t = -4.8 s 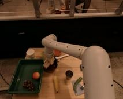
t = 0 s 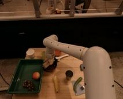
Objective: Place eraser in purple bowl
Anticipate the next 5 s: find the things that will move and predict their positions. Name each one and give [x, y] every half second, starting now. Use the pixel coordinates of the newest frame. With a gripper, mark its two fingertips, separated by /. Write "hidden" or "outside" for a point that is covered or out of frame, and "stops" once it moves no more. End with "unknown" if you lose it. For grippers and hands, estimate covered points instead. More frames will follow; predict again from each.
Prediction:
robot's right gripper: [51, 65]/[47, 62] [54, 67]/[45, 60] [54, 67]/[45, 60] stops

